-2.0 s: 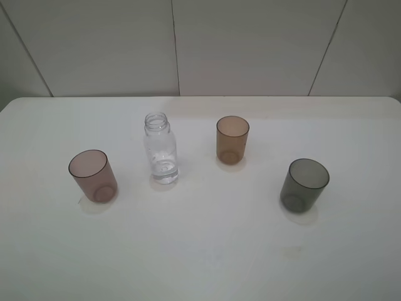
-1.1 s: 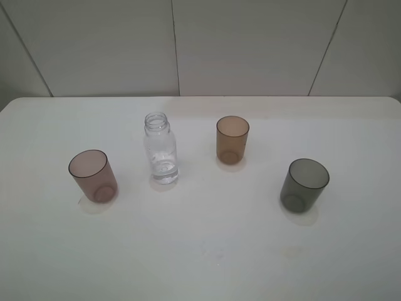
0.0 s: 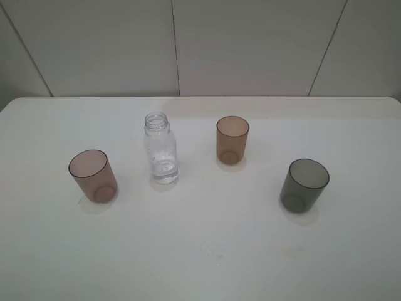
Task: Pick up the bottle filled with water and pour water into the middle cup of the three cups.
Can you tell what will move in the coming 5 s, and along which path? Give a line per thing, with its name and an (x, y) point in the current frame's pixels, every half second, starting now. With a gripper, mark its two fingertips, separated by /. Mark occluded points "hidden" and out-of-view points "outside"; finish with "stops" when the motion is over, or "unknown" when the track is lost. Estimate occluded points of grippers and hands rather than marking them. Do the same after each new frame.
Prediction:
black robot gripper: outside (35, 149)/(3, 133) (104, 146)/(70, 127) (153, 145)/(119, 124) (155, 148)/(121, 128) (157, 152)/(122, 132) (160, 154)/(124, 135) (168, 152)/(131, 134) (176, 149)/(138, 133) (179, 146)/(140, 130) (180, 147)/(142, 131)

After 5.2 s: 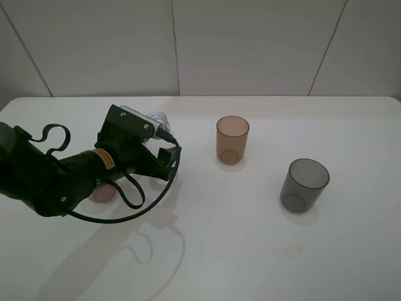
clear plastic bottle: (161, 149) (161, 149) (161, 148) (162, 147) (161, 143) (164, 132) (170, 118) (177, 104) (184, 101) (188, 98) (191, 96)
black robot gripper: (180, 149)/(143, 133) (184, 144)/(148, 130) (184, 141)/(152, 130) (184, 139)/(154, 130) (184, 134)/(154, 125) (187, 127)/(162, 113) (192, 121)/(174, 99) (196, 115)/(186, 85) (201, 118)/(199, 81) (202, 118)/(206, 77) (202, 117)/(210, 76)

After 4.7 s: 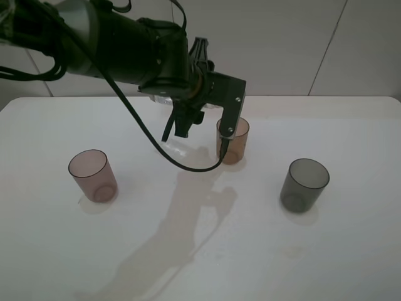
clear plastic bottle: (189, 97) (192, 95) (196, 94) (201, 93) (203, 92) (203, 91) (204, 90) (204, 88) (205, 86) stops
black robot gripper: (202, 117)/(207, 76) (203, 117)/(213, 76) (205, 117)/(219, 75) (209, 116)/(227, 76) (209, 115)/(230, 76) (209, 112)/(231, 76) (209, 110)/(232, 75) (209, 107)/(233, 73) (209, 104)/(235, 71) (209, 101)/(237, 71) (209, 99)/(238, 70)

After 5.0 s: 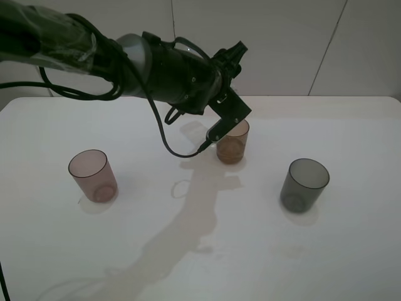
clear plastic bottle: (207, 84) (207, 84) (206, 86) (190, 84) (176, 93) (180, 105) (178, 113) (176, 121) stops
black robot gripper: (209, 99)/(238, 70) (210, 100)/(238, 70) (211, 104)/(236, 69) (212, 94)/(207, 67) (204, 90)/(177, 75) (201, 96)/(171, 86) (200, 105)/(168, 94) (200, 112)/(165, 100) (166, 73)/(133, 60) (60, 36)/(35, 20) outside

